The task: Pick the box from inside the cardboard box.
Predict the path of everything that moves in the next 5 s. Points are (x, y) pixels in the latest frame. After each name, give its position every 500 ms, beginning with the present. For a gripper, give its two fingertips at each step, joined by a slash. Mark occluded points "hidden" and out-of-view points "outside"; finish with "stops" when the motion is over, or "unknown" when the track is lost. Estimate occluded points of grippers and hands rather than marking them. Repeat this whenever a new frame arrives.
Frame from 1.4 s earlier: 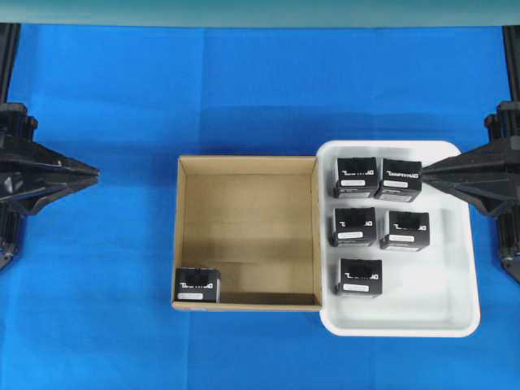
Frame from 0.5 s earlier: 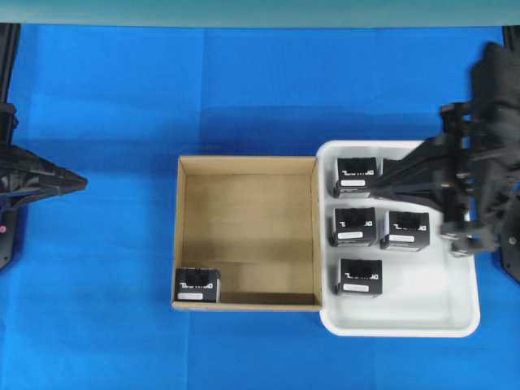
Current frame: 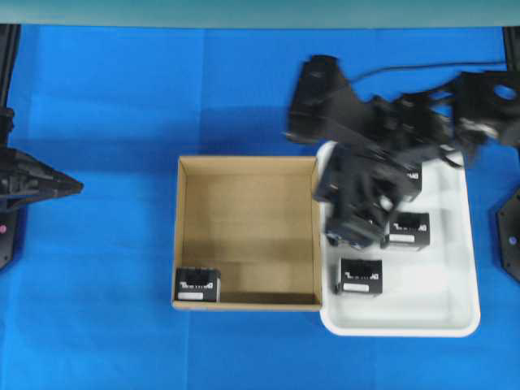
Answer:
small black box with white label: (197, 285) (197, 285) (197, 285) (197, 285) (197, 285) (197, 285) (197, 285) (200, 275) (199, 247) (201, 219) (201, 219)
robot's left gripper: (71, 177)/(71, 177) (63, 180)/(63, 180) (59, 189)/(59, 189) (55, 192)/(55, 192) (52, 196)/(52, 196) stops
robot's right gripper: (317, 201)/(317, 201) (253, 232)/(253, 232) (213, 240)/(213, 240) (201, 258)/(201, 246) (189, 283)/(191, 230) (185, 303)/(188, 252) (194, 310)/(199, 260) (195, 292)/(201, 244) (193, 257)/(201, 211) (190, 227)/(201, 184) (175, 234)/(185, 188)

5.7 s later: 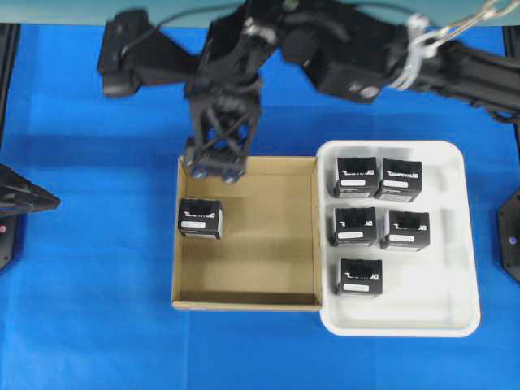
small black box with white label: (201, 219) (201, 219) (201, 219) (201, 219) (201, 219) (201, 219) (201, 219) (202, 218) (207, 196) (211, 173) (238, 155)
robot's right gripper: (198, 181)/(201, 119) (210, 151)/(213, 78) (218, 177)/(221, 113) (199, 213)/(203, 156) (192, 237)/(195, 183) (194, 243)/(199, 192) (194, 245)/(200, 196) (193, 246)/(198, 197) (193, 244)/(196, 214) (196, 212)/(199, 177) (234, 185)/(233, 142)

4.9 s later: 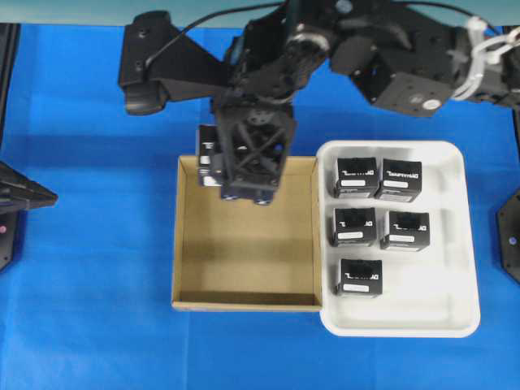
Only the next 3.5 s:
small black box with white label: (224, 156) (290, 150) (404, 185) (433, 256) (424, 269) (414, 281) (412, 277) (413, 275)
robot's right gripper: (222, 185)/(222, 143) (291, 181)/(290, 136) (401, 216)/(401, 171) (432, 283)/(428, 242) (421, 305)/(417, 269) (413, 301)/(410, 268) (404, 296)/(402, 263) (403, 305)/(401, 254)

